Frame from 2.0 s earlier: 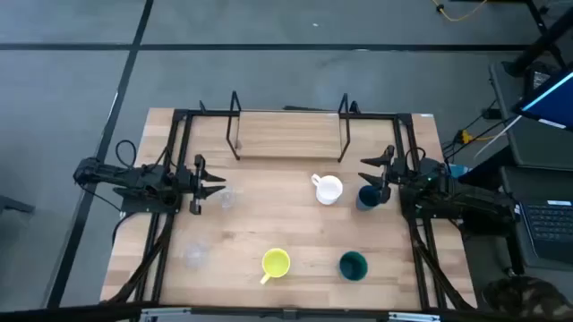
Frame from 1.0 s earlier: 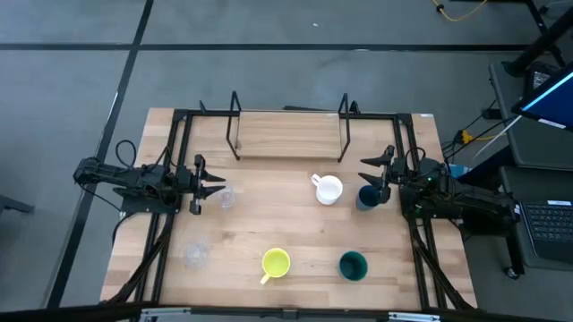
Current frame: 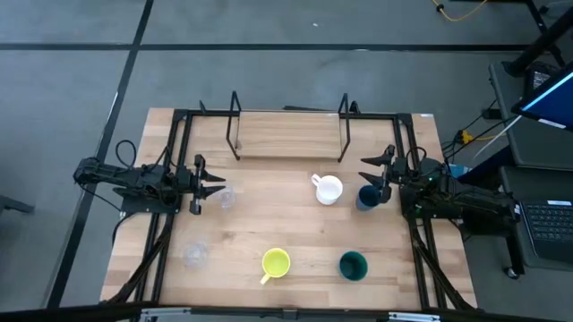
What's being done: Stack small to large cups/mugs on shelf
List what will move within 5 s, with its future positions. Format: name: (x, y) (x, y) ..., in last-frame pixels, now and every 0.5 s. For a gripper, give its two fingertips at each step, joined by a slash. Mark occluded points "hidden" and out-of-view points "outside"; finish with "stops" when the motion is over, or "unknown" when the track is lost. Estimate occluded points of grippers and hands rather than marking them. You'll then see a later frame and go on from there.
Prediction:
robot's left gripper: (227, 181)/(227, 187) (227, 181)/(226, 187) (227, 181)/(226, 187) (226, 178)/(226, 183) (224, 171)/(224, 180) (223, 164)/(223, 175) (214, 151)/(218, 161) (218, 155)/(225, 165) (215, 172)/(223, 180) (214, 175)/(222, 184) (215, 180)/(222, 189)
robot's right gripper: (359, 172)/(361, 160) (361, 174)/(361, 163) (361, 179)/(360, 169) (362, 183)/(359, 173) (366, 175)/(364, 163) (384, 163)/(382, 147) (377, 159)/(377, 143) (367, 161)/(368, 146) (361, 165)/(363, 150) stops

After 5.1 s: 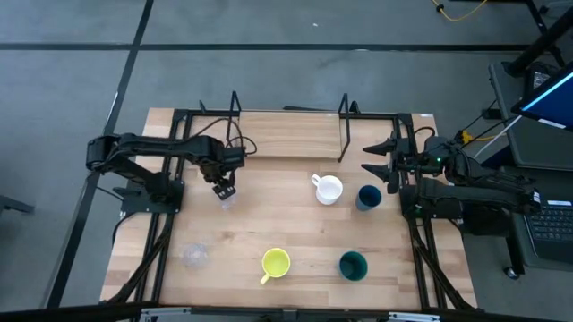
clear plastic cup: (225, 195) (225, 195) (224, 194) (235, 174) (255, 141) (268, 114) (262, 115) (261, 123) (258, 125) stops
robot's left gripper: (216, 180)/(222, 190) (217, 181)/(222, 191) (219, 186)/(220, 186) (229, 184)/(229, 184) (274, 136)/(274, 136) (260, 110)/(260, 110) (255, 110)/(255, 110) (254, 118)/(254, 118) (252, 117)/(252, 117) (252, 114)/(252, 116) (250, 109)/(252, 116)

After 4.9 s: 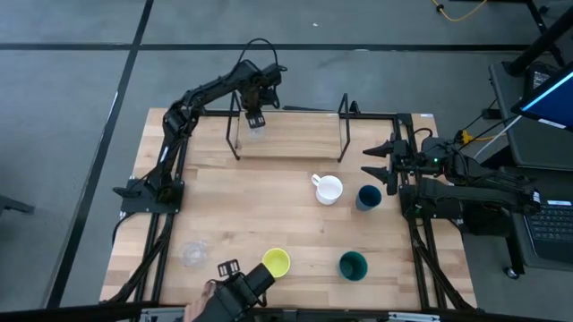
robot's left gripper: (250, 112)/(252, 118) (263, 108)/(265, 116) (268, 143)/(271, 150) (264, 150)/(270, 156) (255, 138)/(262, 143) (249, 131)/(256, 135) (251, 133)/(258, 137) (256, 134)/(264, 138) (263, 130)/(270, 134) (265, 129)/(272, 132) (276, 118)/(282, 122)

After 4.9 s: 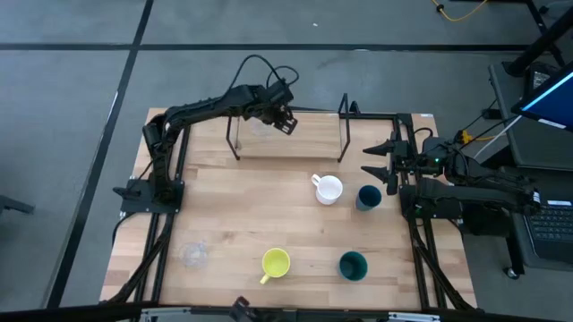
robot's left gripper: (276, 117)/(283, 121) (274, 118)/(280, 122) (270, 119)/(277, 122) (266, 114)/(272, 118) (271, 114)/(277, 118) (262, 131)/(267, 136) (259, 125)/(265, 129) (261, 120)/(266, 124) (264, 117)/(270, 121) (258, 126)/(263, 132) (248, 147)/(253, 154)

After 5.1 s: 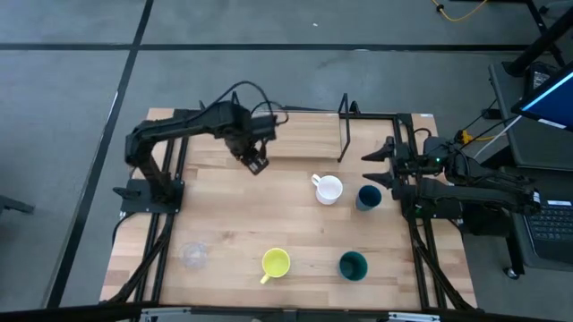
clear plastic cup: (195, 255) (195, 255) (195, 255) hidden hidden hidden hidden hidden hidden (251, 176) (251, 151)
robot's left gripper: (244, 153)/(249, 159) (224, 198)/(231, 203) (204, 240)/(213, 243) (200, 256)/(209, 259) (196, 257)/(205, 259) (196, 260)/(204, 262) (196, 256)/(202, 258) (206, 255)/(206, 255) (248, 225)/(248, 225) (261, 181)/(261, 181) (260, 154)/(260, 154)

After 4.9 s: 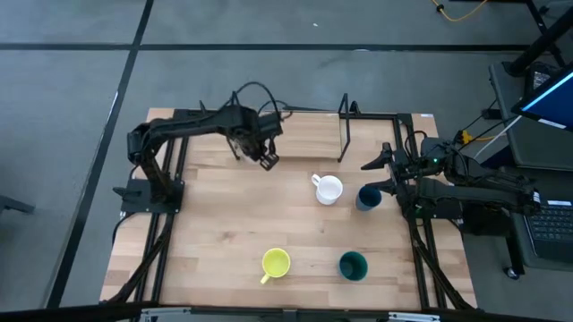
clear plastic cup: (251, 152) (252, 148) (254, 144) stops
robot's left gripper: (259, 157)/(259, 157) (259, 137)/(259, 137) (258, 139)/(258, 139) (258, 147)/(258, 147) (256, 143)/(257, 145) (252, 141)/(254, 147) (251, 133)/(254, 140) (262, 167)/(265, 174) (287, 216)/(290, 224) (283, 258)/(286, 266) (280, 250)/(283, 258)

